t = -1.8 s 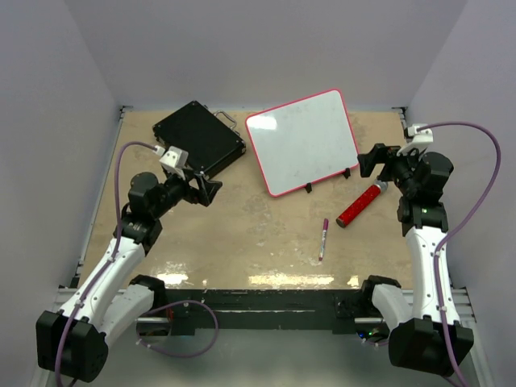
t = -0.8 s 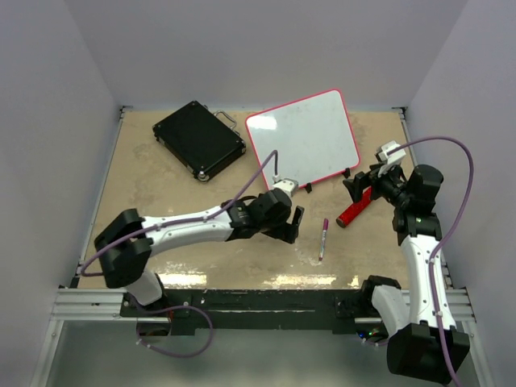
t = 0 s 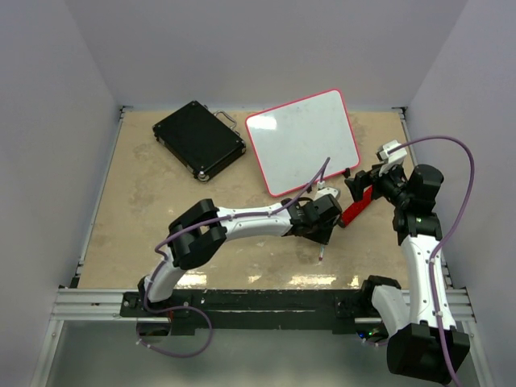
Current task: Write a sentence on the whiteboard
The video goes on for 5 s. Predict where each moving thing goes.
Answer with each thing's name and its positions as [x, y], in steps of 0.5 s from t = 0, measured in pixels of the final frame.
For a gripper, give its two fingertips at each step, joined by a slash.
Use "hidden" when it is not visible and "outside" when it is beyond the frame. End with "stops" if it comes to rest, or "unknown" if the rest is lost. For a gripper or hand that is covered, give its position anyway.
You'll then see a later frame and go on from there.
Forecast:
white marker pen: [323, 240] [323, 239] [322, 239] hidden hidden hidden hidden [304, 187] [307, 185] stops
magenta marker cap: hidden hidden hidden hidden [303, 192] [303, 184] [303, 175] [304, 167] [306, 165] [307, 166] [305, 169]
robot's left gripper: [313, 234]/[326, 239] [316, 238]/[326, 242] [314, 240]/[317, 241] [285, 236]/[288, 237] [291, 214]/[293, 215] [302, 206]/[305, 207] [297, 197]/[299, 198] [302, 189]/[304, 190] [307, 189]/[309, 190] [308, 189]/[310, 189] [266, 169]/[286, 173]
robot's right gripper: [347, 179]/[373, 166] [347, 179]/[373, 166] [346, 179]/[373, 166] [340, 185]/[363, 171] [323, 191]/[337, 178] [317, 195]/[328, 180] [314, 200]/[323, 183] [310, 207]/[317, 187] [308, 204]/[312, 187] [302, 200]/[302, 199] [306, 197]/[306, 196]

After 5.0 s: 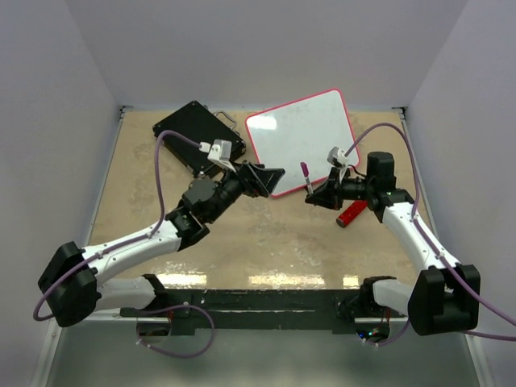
white marker pen: [310, 185] [309, 198] [307, 202] [307, 203] [306, 203] [304, 203] [290, 198] [287, 189] [289, 190] [291, 197] [289, 210]
magenta marker cap: [305, 169] [300, 182] [299, 186] [298, 187] hidden hidden hidden hidden hidden [273, 196] [271, 211]
robot's left gripper: [265, 167]/[284, 171] [299, 180]/[308, 196] [307, 194]/[308, 196] [304, 187]/[306, 192] [304, 187]/[306, 190] [303, 190]/[304, 193] [282, 191]/[283, 192] [275, 180]/[275, 181] [276, 180]/[276, 181] [248, 165]/[261, 192] [280, 211]/[281, 236]
robot's right gripper: [306, 198]/[306, 197] [304, 210]/[304, 208] [304, 212]/[304, 210] [303, 213]/[303, 211] [303, 213]/[303, 211] [303, 213]/[303, 211] [302, 224]/[303, 198] [301, 208]/[298, 186] [295, 202]/[295, 200] [305, 207]/[305, 204] [303, 217]/[302, 214]

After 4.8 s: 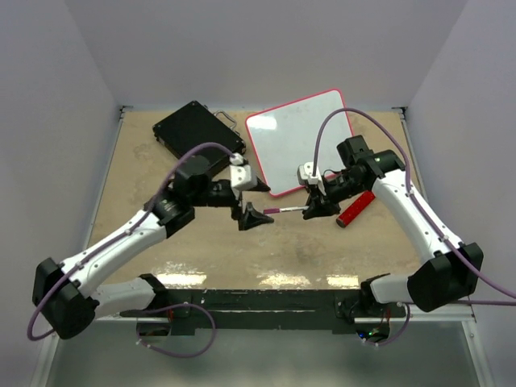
white marker pen: [289, 210] [290, 210] [290, 210] [287, 210] [276, 207] [290, 192] [300, 193] stops
robot's left gripper: [270, 191]/[274, 219] [281, 210]/[283, 230] [280, 212]/[281, 223] [281, 215]/[282, 217] [267, 216]/[268, 218] [285, 202]/[286, 205] [296, 204]/[297, 206] stops
robot's right gripper: [304, 216]/[303, 213] [303, 216]/[302, 213] [303, 217]/[302, 214] [303, 224]/[301, 209] [305, 210]/[300, 179] [299, 218]/[290, 192] [296, 208]/[290, 194] [295, 203]/[291, 192] [294, 201]/[291, 194] stops

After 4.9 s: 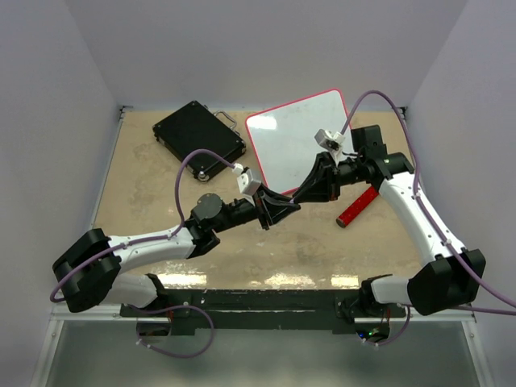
white marker pen: [301, 194] [300, 198] [300, 198] [301, 196] [303, 189] [315, 182] [330, 182] [336, 182] stops
magenta marker cap: hidden [285, 209] [285, 209] [285, 207] [272, 215] [259, 227] [254, 230] hidden [252, 233] stops
robot's left gripper: [298, 202]/[299, 205] [274, 190]/[283, 219] [282, 206]/[287, 226] [289, 205]/[291, 214] [282, 210]/[283, 212] [262, 229]/[263, 231] [251, 238]/[253, 239] [247, 228]/[255, 230] [236, 217]/[257, 223] [228, 177]/[250, 181] [250, 164]/[263, 165]
robot's right gripper: [293, 199]/[293, 196] [294, 198]/[293, 196] [294, 200]/[293, 198] [293, 199]/[292, 197] [289, 196]/[288, 194] [308, 183]/[308, 181] [326, 183]/[327, 180] stops

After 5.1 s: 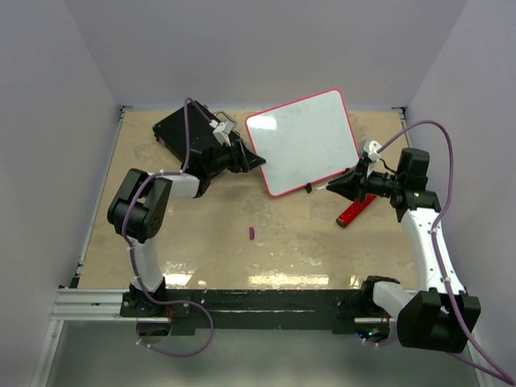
white marker pen: [337, 184] [336, 185] [336, 185] [336, 185] [336, 186] [337, 187] [337, 189] [338, 192] [337, 195] [334, 194] [330, 193]
red-framed whiteboard: [303, 142] [303, 142] [304, 142] [305, 140] [306, 137] [306, 127] [304, 115] [298, 144] [298, 171] [296, 183] [295, 185]
red glitter microphone: [362, 203] [362, 203] [362, 203] [362, 203] [362, 203] [362, 203] [362, 203] [362, 203] [366, 207] [373, 213] [384, 224]
robot's left gripper: [253, 160]/[264, 161] [258, 153]/[266, 153] [263, 151]/[267, 151] [269, 147]/[269, 147] [271, 138]/[271, 138] [273, 123]/[273, 123] [270, 117]/[271, 117] [260, 144]/[260, 144] [265, 181]/[265, 181] [261, 187]/[261, 188] [261, 190]/[261, 190]
robot's right gripper: [328, 185]/[329, 183] [328, 185]/[329, 183] [328, 186]/[328, 183] [327, 186]/[328, 184] [327, 187]/[328, 185] [328, 188]/[329, 186] [328, 190]/[329, 188] [328, 194]/[329, 192] [330, 195]/[330, 192] [326, 200]/[327, 197] [316, 192]/[317, 189]

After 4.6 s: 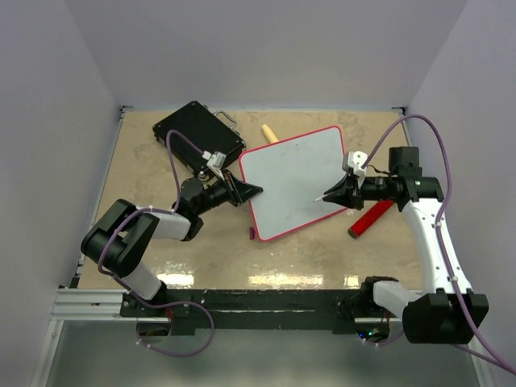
white marker pen: [333, 193] [329, 193] [326, 193] [326, 193] [326, 193] [326, 193] [318, 189] [310, 189] [309, 191] [308, 192] [319, 192]
red-framed whiteboard: [295, 183] [295, 185] [294, 188] [296, 190] [297, 191] [299, 193] [301, 197] [302, 200] stops
red glitter microphone: [375, 214] [387, 228] [400, 242] [408, 251] [417, 259] [425, 268] stops
robot's left gripper: [261, 188]/[261, 188] [261, 191]/[262, 191] [262, 195]/[262, 195] [261, 198]/[262, 198] [261, 200]/[261, 201] [263, 202]/[263, 202] [267, 205]/[267, 205] [267, 208]/[267, 209] stops
robot's right gripper: [324, 197]/[324, 194] [316, 193]/[316, 190] [315, 197]/[316, 194] [315, 197]/[316, 194] [315, 198]/[316, 195] [315, 198]/[316, 195] [305, 192]/[306, 188] [299, 193]/[299, 189] [298, 192]/[299, 189] [299, 194]/[299, 190] [308, 194]/[308, 190]

